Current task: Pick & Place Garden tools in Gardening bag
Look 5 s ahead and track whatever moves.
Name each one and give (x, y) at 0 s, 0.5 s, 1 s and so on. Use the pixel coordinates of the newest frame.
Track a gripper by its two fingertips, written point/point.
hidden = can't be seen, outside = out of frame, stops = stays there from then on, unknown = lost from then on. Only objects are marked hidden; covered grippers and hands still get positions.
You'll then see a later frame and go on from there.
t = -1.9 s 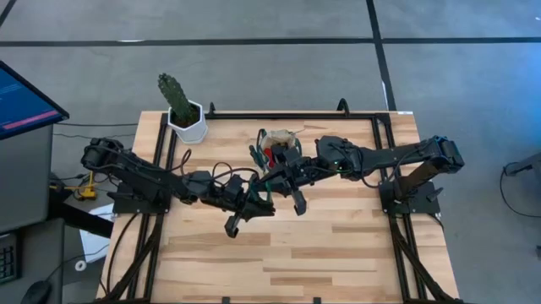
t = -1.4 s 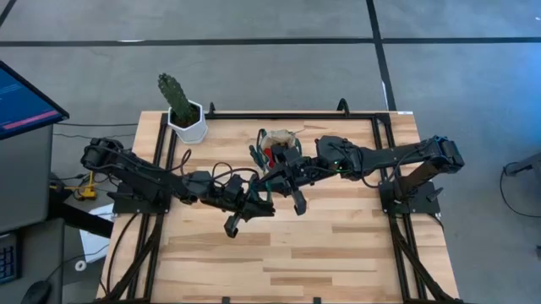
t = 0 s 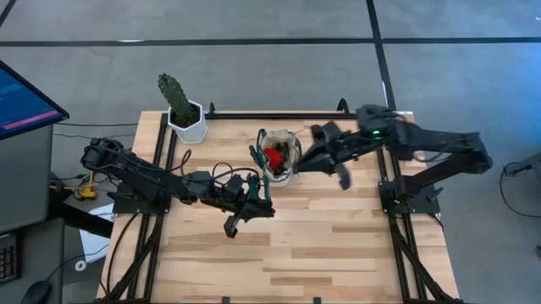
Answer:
green-handled pruning shears: (261, 195) (263, 191) (264, 186) (265, 183) (265, 183) (266, 183) stops
robot's left gripper: (274, 213)/(274, 213) (278, 204)/(278, 205) (278, 202)/(278, 202) (278, 203)/(278, 204) (278, 203)/(278, 204) (278, 203)/(278, 204) (279, 201)/(279, 201) (279, 199)/(279, 200) (280, 196)/(279, 196) stops
robot's right gripper: (295, 171)/(294, 168) (323, 156)/(323, 155) (314, 179)/(314, 179) (304, 198)/(304, 198) (311, 175)/(311, 175) (297, 176)/(297, 169) (277, 185)/(276, 173) (275, 185)/(274, 175) (274, 182)/(274, 174) (274, 177)/(274, 174) (274, 176)/(274, 173)

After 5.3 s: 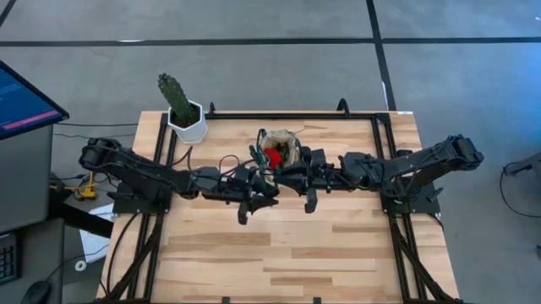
green-handled pruning shears: (270, 182) (274, 183) (265, 193) (267, 184) (269, 174) (270, 165) (270, 165) (269, 166) stops
robot's left gripper: (280, 190)/(279, 199) (266, 179)/(263, 192) (240, 172)/(235, 181) stops
robot's right gripper: (274, 179)/(274, 175) (280, 175)/(280, 172) (269, 189)/(269, 185) (259, 181)/(259, 178) (271, 167)/(271, 164) (272, 159)/(272, 156) (272, 160)/(273, 157) (262, 168)/(262, 165) (271, 170)/(271, 167) (271, 171)/(272, 168) (271, 172)/(274, 160)

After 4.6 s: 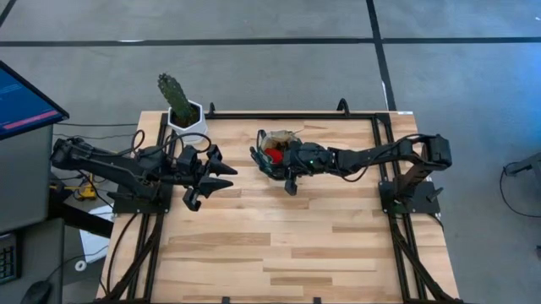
robot's left gripper: (237, 173)/(233, 182) (237, 173)/(233, 182) (234, 172)/(231, 181) (227, 178)/(227, 178) (211, 164)/(211, 164) (209, 155)/(209, 155) (187, 141)/(187, 141) stops
robot's right gripper: (271, 171)/(272, 167) (272, 169)/(275, 156) (288, 158)/(288, 144) (296, 169)/(295, 169) (316, 158)/(316, 158) (322, 149)/(322, 149) (341, 144)/(341, 144) (357, 142)/(357, 142) (368, 139)/(368, 139) (370, 144)/(370, 144) (351, 156)/(351, 156)

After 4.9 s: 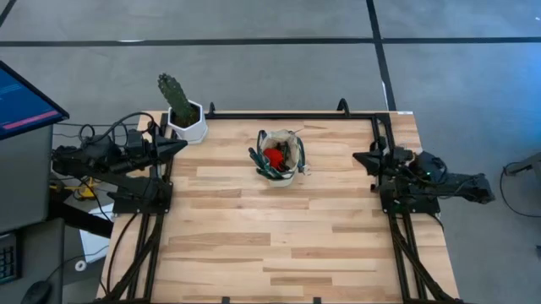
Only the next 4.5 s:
robot's left gripper: (189, 142)/(189, 142) (189, 142)/(189, 142) (189, 142)/(189, 142) (188, 144)/(188, 144) (159, 159)/(159, 159) (198, 188)/(198, 189) (209, 197)/(209, 197) (212, 200)/(212, 200) stops
robot's right gripper: (354, 153)/(354, 153) (344, 171)/(344, 171) (339, 178)/(339, 178) stops

